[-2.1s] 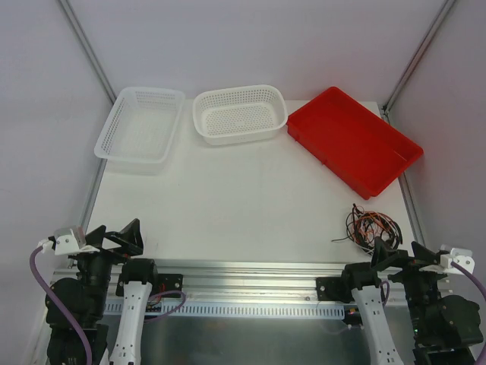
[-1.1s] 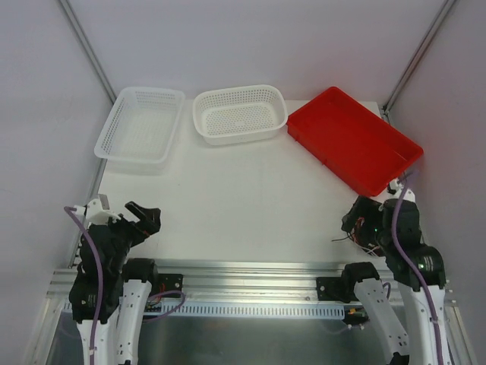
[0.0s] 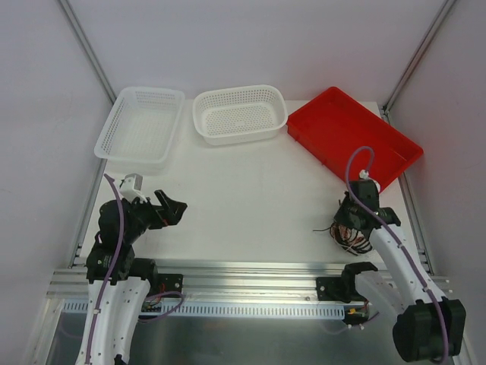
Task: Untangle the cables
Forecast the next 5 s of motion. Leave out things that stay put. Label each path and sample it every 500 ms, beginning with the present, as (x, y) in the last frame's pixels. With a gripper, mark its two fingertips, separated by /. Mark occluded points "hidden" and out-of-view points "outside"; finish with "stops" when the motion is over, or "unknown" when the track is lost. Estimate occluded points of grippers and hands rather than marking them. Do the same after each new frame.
tangled black cable bundle: (352, 232) (288, 232) (249, 232) (249, 230) (249, 230) (250, 229) (255, 222) (290, 214) (303, 218) (307, 221) (301, 227)
thin orange wire: (351, 231) (286, 233) (245, 233) (243, 231) (243, 231) (244, 229) (246, 217) (231, 185) (208, 186) (186, 197) (209, 230)
thin orange wire: (352, 233) (288, 234) (248, 233) (247, 231) (247, 231) (247, 230) (252, 222) (284, 211) (296, 214) (300, 219) (295, 227)
robot's left gripper: (163, 206)/(185, 203) (167, 207)/(188, 204) (175, 210)/(194, 206) (209, 222)/(232, 221) (236, 211)/(252, 211) (240, 208)/(241, 208) (229, 188)/(229, 188) (171, 150)/(172, 150) (123, 152)/(124, 152) (125, 163)/(126, 163) (170, 208)/(198, 208)
robot's right gripper: (336, 218)/(338, 218) (262, 215)/(263, 214) (248, 241)/(261, 219) (277, 226)/(296, 217) (282, 224)/(300, 224) (265, 224)/(282, 226) (275, 221)/(277, 221) (316, 215)/(318, 216) (331, 221)/(333, 222) (334, 223)/(336, 224) (325, 224)/(327, 224)

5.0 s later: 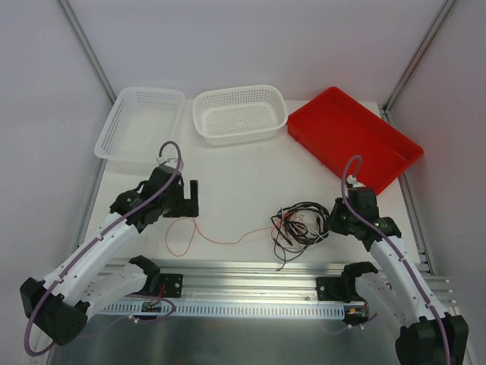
thin orange wire: (209, 230) (202, 228) (201, 228) (200, 211) (188, 199) (179, 203) (180, 216) (180, 217) (184, 216) (188, 219) (190, 205)
robot's left gripper: (171, 208)/(198, 208) (233, 216)/(250, 234) (254, 238)/(257, 243) (237, 204)/(237, 204) (182, 150)/(183, 150) (186, 179)/(187, 180) (173, 209)/(178, 207) (174, 215)/(197, 207) (183, 216)/(204, 210) (194, 213)/(195, 213) (196, 196)/(197, 196)
robot's right gripper: (325, 224)/(327, 224) (319, 222)/(321, 222) (319, 221)/(321, 221) (323, 221)/(325, 221) (326, 221)/(328, 222) (320, 220)/(331, 223) (315, 217)/(331, 221) (312, 218)/(329, 221) stops

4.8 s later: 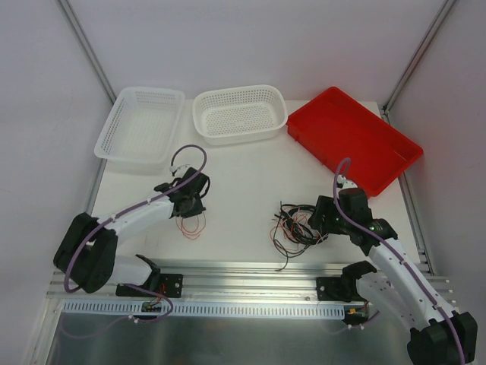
tangled black cable bundle: (300, 227) (300, 227) (300, 227) (300, 227) (300, 227) (300, 227) (300, 227) (285, 231) (273, 233) stops
thin orange wire: (190, 223) (190, 178) (166, 122) (151, 108) (148, 124) (148, 135) stops
thin orange wire: (295, 226) (295, 226) (295, 226) (295, 226) (295, 226) (295, 226) (295, 226) (279, 228) (266, 230) stops
robot's left gripper: (196, 211)/(197, 211) (193, 158)/(194, 158) (171, 92)/(172, 92) (145, 78)/(145, 77) (134, 118)/(159, 113) (128, 123)/(157, 114) (179, 201)/(204, 202) (176, 202)/(201, 203) (179, 203)/(203, 204) (209, 214)/(231, 217) (233, 225)/(257, 228)
robot's right gripper: (309, 221)/(327, 224) (309, 221)/(327, 223) (307, 223)/(327, 226) (305, 225)/(327, 228) (305, 225)/(328, 228) (304, 225)/(326, 228) (303, 226)/(322, 227) (264, 224)/(278, 222) (250, 204)/(264, 200) (278, 216)/(288, 212) (267, 214)/(275, 209)

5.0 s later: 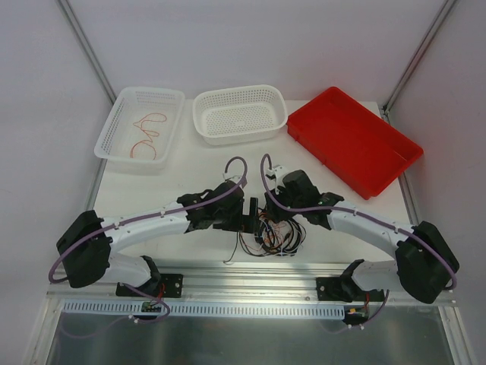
tangled black cable bundle: (273, 233) (276, 230) (276, 224) (286, 213) (288, 203) (286, 208) (286, 208) (288, 208) (289, 205) (293, 185) (279, 205)
thin orange wire: (266, 229) (270, 225) (274, 202) (286, 167) (286, 156) (280, 210) (284, 221) (281, 221) (279, 221) (278, 210) (273, 208)
robot's left gripper: (234, 226)/(259, 229) (238, 228)/(262, 228) (236, 225)/(260, 224) (230, 223)/(255, 221) (222, 213)/(246, 213) (216, 218)/(240, 219) (229, 223)/(253, 224) (255, 212)/(278, 214) (262, 215)/(280, 216) (253, 210)/(276, 210) (217, 223)/(238, 219)
robot's right gripper: (266, 215)/(275, 210) (270, 212)/(270, 212) (281, 178)/(281, 178) (302, 129)/(302, 129) (295, 121)/(295, 121) (281, 222)/(293, 219) (312, 203)/(328, 205) (313, 201)/(325, 206) (297, 206)/(302, 208) (313, 175)/(314, 175) (293, 201)/(294, 200)

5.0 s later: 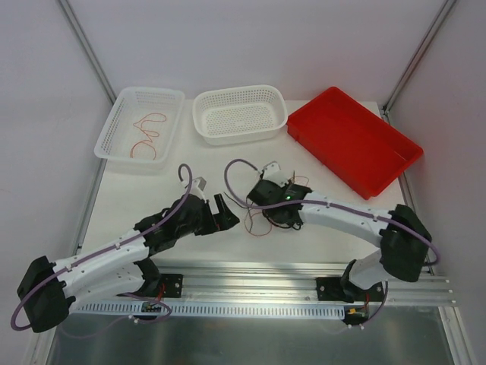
tangled black cable bundle: (279, 205) (266, 213) (266, 213) (266, 213) (266, 215) (257, 220) (245, 214) (237, 205) (234, 200) (220, 196) (214, 195)
thin orange wire: (273, 208) (267, 208) (267, 208) (267, 208) (267, 208) (270, 208) (284, 186) (329, 171) (353, 169) (361, 180) (387, 222)
robot's left gripper: (217, 223)/(238, 219) (208, 233)/(228, 227) (213, 232)/(234, 226) (234, 217)/(258, 213) (242, 219)/(266, 216) (242, 227)/(245, 226) (226, 221)/(228, 221) (220, 215)/(223, 215) (219, 212)/(223, 211) (196, 205)/(202, 202) (191, 214)/(208, 204)
robot's right gripper: (293, 201)/(294, 200) (251, 229)/(264, 219) (279, 203)/(296, 198) (292, 189)/(311, 194) (287, 194)/(297, 198) (302, 190)/(302, 190) (334, 145)/(334, 145) (370, 130)/(370, 130) (421, 125)/(421, 125) (472, 134)/(472, 134) (399, 145)/(399, 145)

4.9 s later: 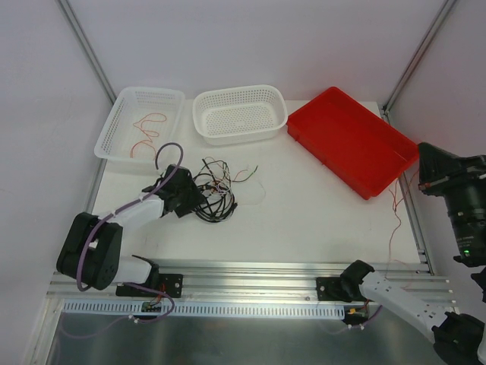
thin orange wire: (399, 221) (341, 230) (301, 238) (298, 242) (295, 238) (263, 204) (223, 160) (174, 108) (154, 131) (154, 136) (155, 136)
robot's left gripper: (193, 210)/(205, 202) (200, 213)/(220, 205) (235, 215)/(257, 222) (255, 215)/(277, 232) (269, 221)/(269, 221) (246, 184)/(246, 185) (204, 98)/(204, 98) (119, 26)/(120, 26) (120, 109)/(133, 101) (136, 116)/(158, 105) (162, 131)/(186, 131)
robot's right gripper: (424, 141)/(424, 141) (319, 174)/(319, 174) (286, 187)/(286, 187) (275, 195)/(275, 195) (277, 196)/(278, 196) (293, 199)/(318, 198) (322, 216)/(348, 217) (320, 222)/(346, 222) (313, 228)/(340, 227) (308, 228)/(334, 227) (308, 230)/(334, 229)

